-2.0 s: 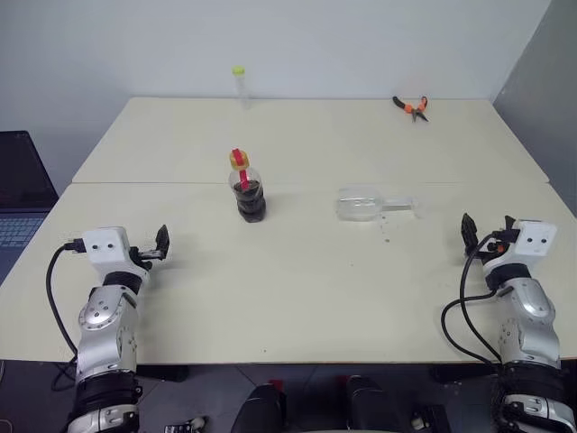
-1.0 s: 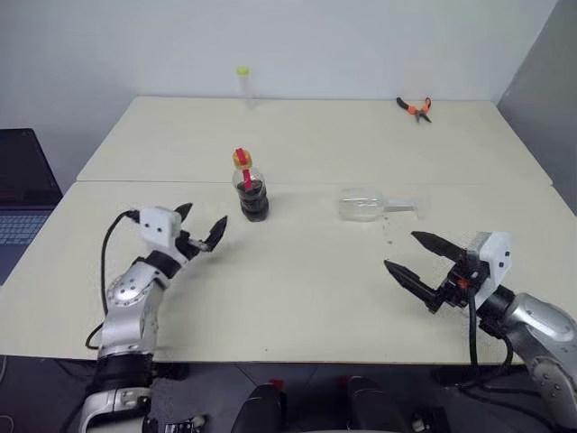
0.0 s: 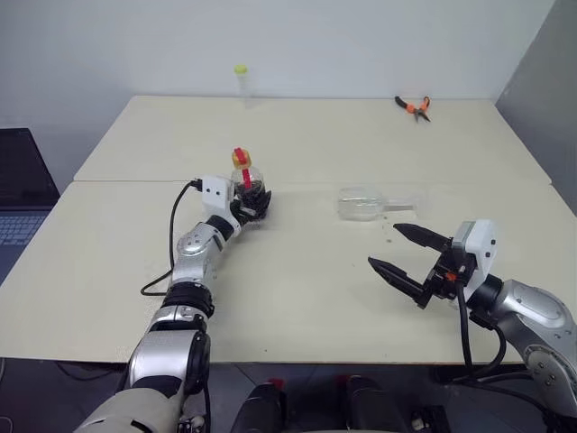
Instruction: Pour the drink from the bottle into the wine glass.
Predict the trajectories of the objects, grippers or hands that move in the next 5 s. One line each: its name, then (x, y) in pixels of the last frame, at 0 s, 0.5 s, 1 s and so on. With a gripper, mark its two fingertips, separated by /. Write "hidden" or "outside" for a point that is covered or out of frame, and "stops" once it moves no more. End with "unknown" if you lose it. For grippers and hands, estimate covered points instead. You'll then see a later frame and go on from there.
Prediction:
plastic bottle of dark drink: (248, 190) (248, 190) (282, 211) (324, 250) (332, 253) (332, 254) (330, 257) (335, 254) stops
yellow bottle cap with red tape: (240, 158) (240, 158) (281, 180) (335, 219) (344, 223) (343, 223) (340, 225) (347, 224) stops
left gripper: (240, 185)/(271, 191) (239, 185)/(270, 189) (276, 204)/(301, 216) (330, 244)/(342, 262) (336, 246)/(348, 265) (336, 247)/(347, 265) (335, 251)/(345, 269) (340, 247)/(351, 265) stops
right gripper: (368, 258)/(393, 226) (366, 253)/(392, 221) (361, 253)/(388, 218) (344, 249)/(371, 214) (325, 233)/(349, 205) (332, 226)/(341, 211) (334, 234)/(335, 210) (343, 230)/(356, 191) (330, 219)/(363, 193) (329, 224)/(357, 203) (333, 228)/(344, 209)

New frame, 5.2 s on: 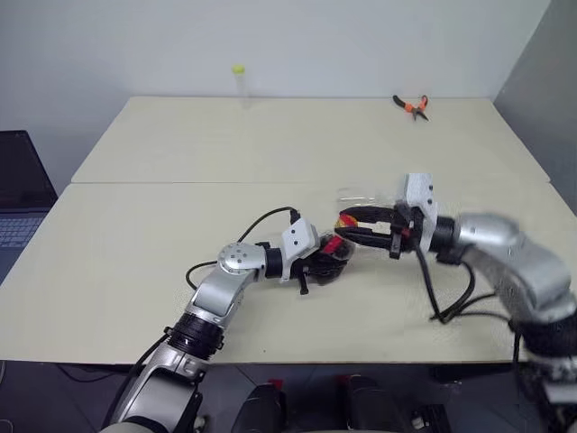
yellow bottle cap with red tape: (346, 225) (349, 230) (355, 227) (357, 223) (357, 223) (358, 223) (358, 222) (357, 221) (358, 221) (364, 214) (374, 203)
right gripper: (334, 230)/(339, 212) (338, 239)/(345, 203) (341, 228)/(367, 193) (359, 230)/(394, 203) (358, 236)/(392, 208) (338, 227)/(372, 200) (365, 236)/(397, 212) (356, 235)/(386, 211) (342, 224)/(363, 207) (349, 214)/(364, 202) (359, 202)/(374, 189)

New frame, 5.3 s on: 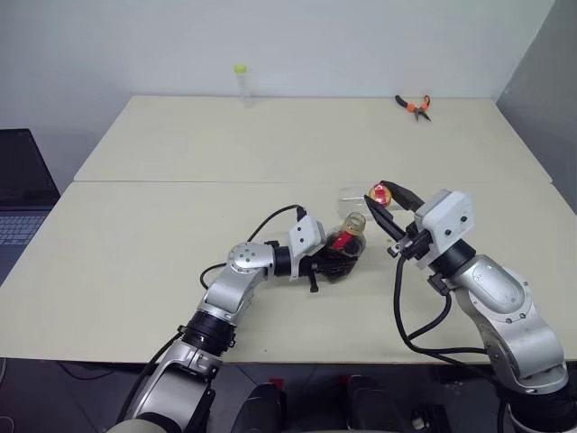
plastic bottle of dark drink: (343, 250) (352, 251) (361, 254) (345, 239) (307, 204) (245, 193) (219, 189) (209, 189) stops
yellow bottle cap with red tape: (380, 196) (426, 236) (465, 269) (447, 277) (411, 286) (420, 306) (414, 308) stops
left gripper: (347, 242)/(358, 259) (358, 243)/(367, 263) (372, 246)/(377, 268) (350, 231)/(361, 251) (299, 197)/(322, 209) (233, 189)/(259, 193) (205, 187)/(234, 189) (193, 192)/(234, 195) (208, 205)/(249, 213) (236, 218)/(271, 233) (268, 215)/(296, 238)
right gripper: (364, 195)/(380, 181) (411, 234)/(428, 225) (449, 263)/(475, 259) (418, 264)/(455, 253) (357, 258)/(388, 226) (335, 262)/(360, 225) (310, 257)/(333, 219) (304, 256)/(327, 218) (325, 252)/(350, 216) (361, 246)/(389, 213) (389, 235)/(409, 204)

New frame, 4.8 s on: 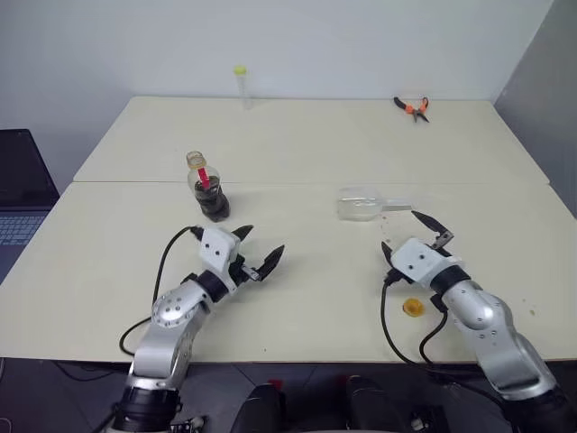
yellow bottle cap with red tape: (413, 308) (413, 308) (399, 293) (394, 288) (392, 286) (390, 284) hidden hidden hidden (405, 282) hidden
clear wine glass: (375, 204) (375, 204) (375, 204) (368, 195) (360, 185) (352, 174) (336, 186) (330, 193) (329, 194) (334, 195) (336, 196)
left gripper: (253, 226)/(285, 244) (281, 216)/(305, 244) (285, 219)/(308, 249) (272, 221)/(295, 250) (256, 223)/(280, 250) (240, 225)/(264, 250) (238, 207)/(262, 236) (236, 181)/(260, 215) (233, 170)/(258, 207) stops
right gripper: (382, 242)/(412, 211) (397, 227)/(411, 196) (395, 209)/(405, 181) (381, 205)/(390, 184) (364, 203)/(373, 192) (347, 202)/(356, 200) (325, 211)/(341, 209) (315, 216)/(332, 213) (305, 224)/(331, 211) (304, 228)/(335, 211) (315, 234)/(343, 216)

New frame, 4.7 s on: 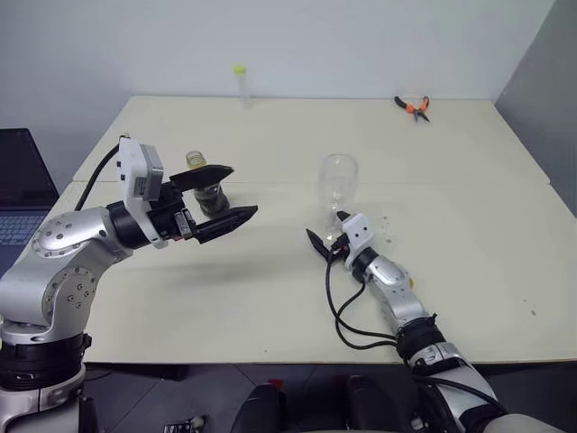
plastic bottle of dark drink: (207, 189) (207, 189) (207, 189) (208, 188) (212, 187) (212, 187) (210, 185) (251, 145) (293, 141) stops
left gripper: (234, 170)/(258, 207) (234, 168)/(258, 205) (214, 184)/(246, 209) (191, 202)/(229, 215) (186, 190)/(224, 202) (195, 180)/(230, 184) (195, 179)/(224, 181) (239, 146)/(267, 151) (293, 130)/(315, 139) (304, 129)/(320, 144) (302, 127)/(307, 148)
right gripper: (307, 228)/(337, 212) (321, 238)/(347, 218) (335, 257)/(358, 226) (340, 269)/(361, 227) (339, 265)/(358, 221) (340, 263)/(360, 220) (341, 262)/(360, 218) (343, 234)/(371, 195) (347, 214)/(380, 182) (343, 202)/(380, 175) (338, 197)/(373, 170)

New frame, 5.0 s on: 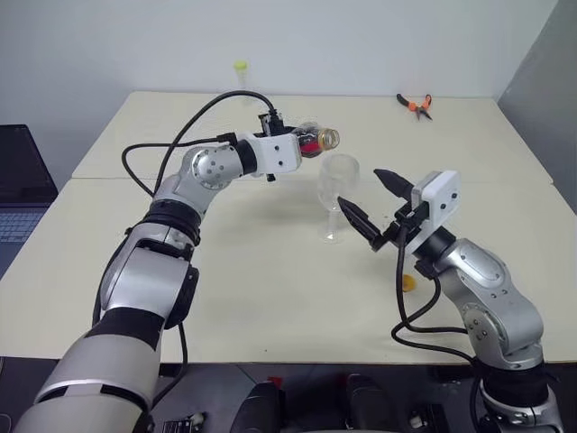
plastic bottle of dark drink: (298, 142) (298, 139) (298, 136) (298, 134) (297, 132) (297, 130) (297, 128) (298, 124) (298, 124) (297, 124) (298, 119)
left gripper: (302, 127)/(307, 148) (304, 124)/(303, 146) (305, 121)/(298, 145) (307, 120)/(297, 144) (306, 118)/(296, 142) (305, 115)/(296, 139) (305, 114)/(296, 137) (307, 110)/(298, 134) (306, 109)/(297, 133) (305, 107)/(296, 132) (306, 103)/(298, 127)
right gripper: (338, 197)/(373, 170) (334, 199)/(369, 172) (329, 202)/(364, 175) (326, 204)/(361, 178) (326, 205)/(360, 179) (325, 207)/(360, 180) (325, 207)/(360, 181) (325, 208)/(360, 182) (332, 206)/(365, 180) stops

